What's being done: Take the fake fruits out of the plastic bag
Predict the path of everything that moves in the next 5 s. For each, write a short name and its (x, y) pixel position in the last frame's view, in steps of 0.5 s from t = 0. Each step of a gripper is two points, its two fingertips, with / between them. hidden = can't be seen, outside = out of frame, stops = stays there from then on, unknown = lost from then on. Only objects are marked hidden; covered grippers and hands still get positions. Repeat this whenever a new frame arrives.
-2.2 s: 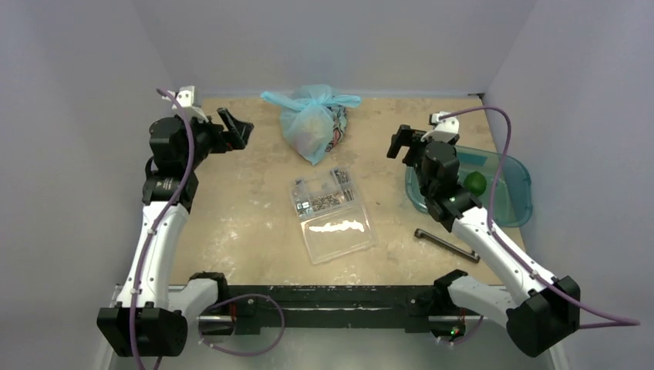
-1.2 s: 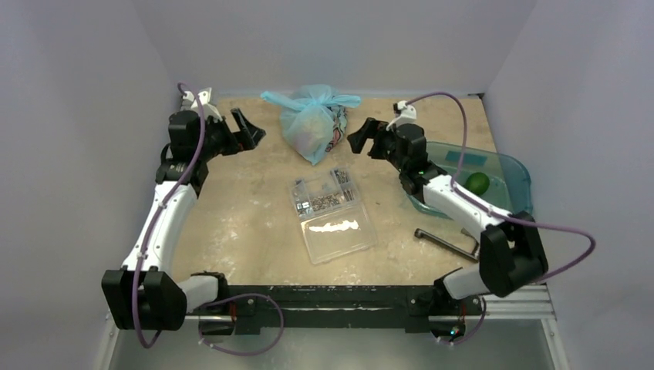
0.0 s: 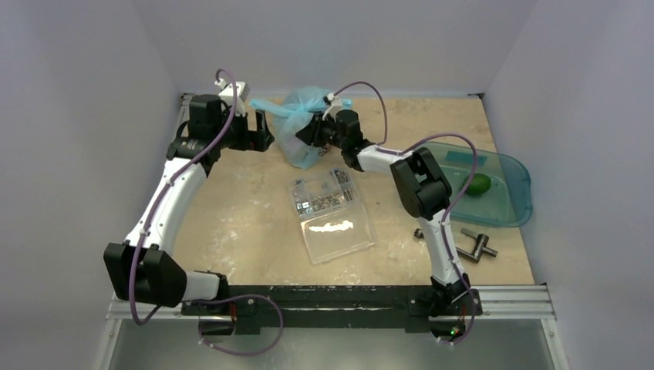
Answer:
light blue plastic bag: (304, 126) (288, 149) stops
robot's left gripper: (246, 135)/(273, 139) (256, 137)/(279, 141) (263, 139)/(281, 141) (270, 150)/(278, 150) (274, 150)/(274, 150) (276, 150)/(276, 150) (275, 151)/(275, 151) (268, 150)/(268, 150) (259, 145)/(265, 145) (271, 127)/(283, 128) (274, 136)/(285, 137)
robot's right gripper: (295, 134)/(297, 134) (262, 162)/(265, 162) (288, 152)/(295, 150) (290, 137)/(299, 137) (287, 137)/(297, 141) (285, 135)/(293, 141) (283, 132)/(285, 134) (293, 130)/(293, 130) (301, 126)/(301, 126) (302, 128)/(302, 128) (298, 132)/(298, 132)

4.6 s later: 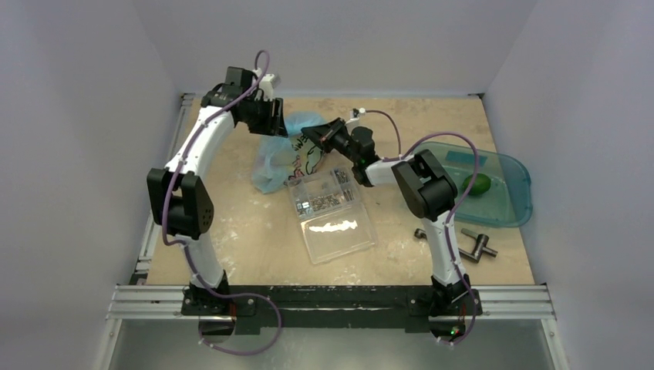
light blue plastic bag: (288, 152) (287, 153) (287, 153) (287, 153) (288, 153) (288, 152) (288, 150) (286, 147) (291, 143) (296, 139) (293, 144)
robot's left gripper: (275, 134)/(287, 135) (275, 136)/(285, 136) (275, 141)/(284, 141) (279, 142)/(279, 142) (282, 140)/(282, 140) (282, 138)/(282, 138) (279, 136)/(279, 136) (264, 127)/(264, 127) (253, 131)/(253, 131) (260, 123)/(267, 123) (270, 122)/(280, 125)
robot's right gripper: (302, 130)/(302, 130) (296, 134)/(296, 134) (294, 130)/(294, 130) (296, 128)/(296, 130) (287, 130)/(292, 135) (281, 129)/(287, 134) (283, 128)/(283, 128) (291, 113)/(291, 113) (306, 109)/(306, 109) (305, 110)/(305, 110) (298, 115)/(298, 115)

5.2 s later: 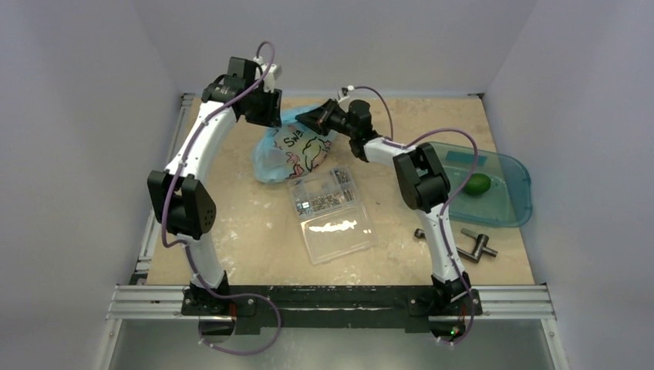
robot's left gripper: (271, 123)/(281, 125) (271, 131)/(280, 133) (269, 130)/(275, 132) (269, 133)/(274, 134) (267, 131)/(267, 131) (260, 123)/(260, 123) stops
robot's right gripper: (295, 118)/(295, 118) (288, 123)/(288, 123) (287, 124)/(287, 124) (285, 124)/(285, 124) (287, 121)/(287, 121) (300, 111)/(300, 111) (311, 109)/(314, 114) (276, 114)/(282, 122) (280, 118)/(285, 127) (280, 116)/(283, 123) (290, 109)/(290, 109)

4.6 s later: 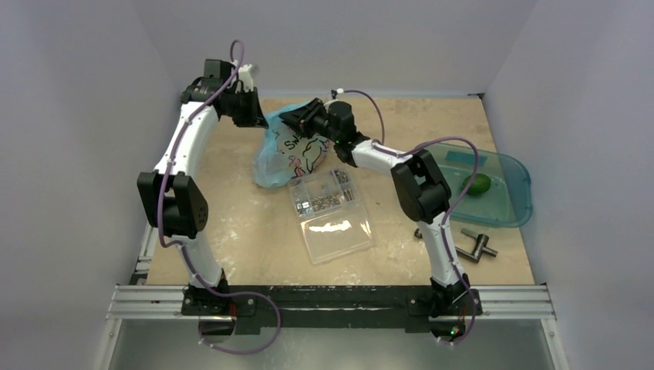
light blue plastic bag: (290, 146) (298, 142) (302, 140) (299, 143) (296, 147) (295, 148) (295, 148) (295, 146) (292, 136) (290, 127) (290, 128)
robot's left gripper: (268, 126)/(268, 126) (259, 124)/(259, 124) (256, 123)/(256, 123) (264, 120)/(271, 120) (270, 120)/(282, 121) (276, 120)/(289, 124) (272, 123)/(289, 131) (267, 128)/(267, 128) (222, 126)/(222, 126) (246, 126)/(246, 126) (258, 127)/(258, 127)
robot's right gripper: (281, 115)/(282, 118) (301, 103)/(301, 103) (326, 100)/(326, 100) (310, 115)/(310, 115) (301, 132)/(301, 132) (299, 132)/(299, 132) (299, 134)/(299, 134) (300, 135)/(300, 135) (295, 97)/(295, 97) (297, 69)/(298, 79) (302, 73)/(312, 85)

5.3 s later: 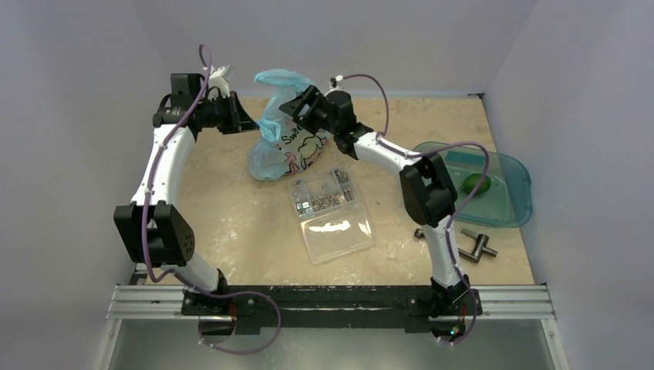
light blue plastic bag: (289, 129) (286, 129) (286, 129) (281, 125) (283, 128) (278, 125) (258, 112) (262, 131) (260, 135) (261, 135) (267, 138)
yellow fake banana: hidden hidden hidden hidden hidden hidden hidden (284, 131) (276, 144) stops
robot's left gripper: (258, 127)/(258, 127) (258, 127)/(259, 127) (254, 126)/(259, 125) (247, 113)/(271, 112) (245, 104)/(266, 103) (265, 108)/(265, 108) (228, 57)/(228, 57) (243, 110)/(254, 109) (231, 129)/(257, 131) (246, 145)/(272, 150) (249, 163)/(249, 163)
robot's right gripper: (281, 106)/(293, 117) (278, 116)/(286, 121) (278, 117)/(278, 117) (278, 115)/(278, 115) (279, 128)/(279, 128) (281, 123)/(281, 123) (297, 106)/(297, 106) (296, 142)/(296, 142) (286, 159)/(286, 159) (280, 164)/(283, 164) (277, 170)/(294, 166)

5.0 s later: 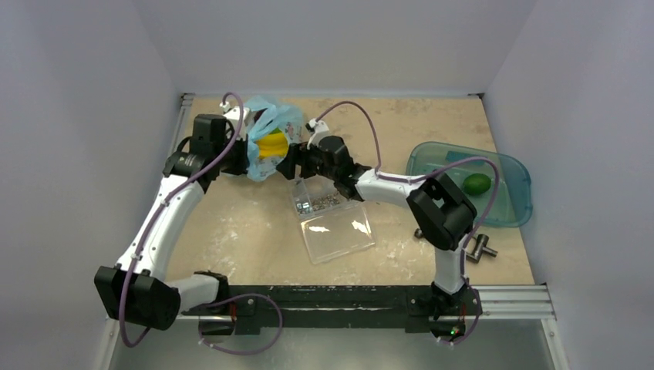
light blue plastic bag: (268, 138) (269, 142) (271, 141) (276, 133) (280, 135) (281, 138) (281, 139) (280, 140) stops
dark red fake fruit: (259, 116) (260, 122) hidden (274, 124) (272, 125) (272, 125) (272, 125) (272, 125) hidden hidden hidden
robot's left gripper: (249, 164)/(249, 164) (247, 171)/(247, 171) (245, 171)/(245, 171) (244, 171)/(244, 171) (257, 173)/(257, 173) (261, 174)/(261, 174) (261, 175)/(261, 175) (261, 175)/(261, 175) (252, 179)/(252, 179) stops
robot's right gripper: (277, 167)/(294, 162) (272, 141)/(295, 124) (255, 140)/(276, 120) (298, 97)/(298, 97) (303, 119)/(308, 121) (303, 154)/(315, 154) (280, 147)/(281, 148) (271, 137)/(273, 138) (277, 155)/(281, 158) (274, 150)/(280, 155) (267, 131)/(274, 138)

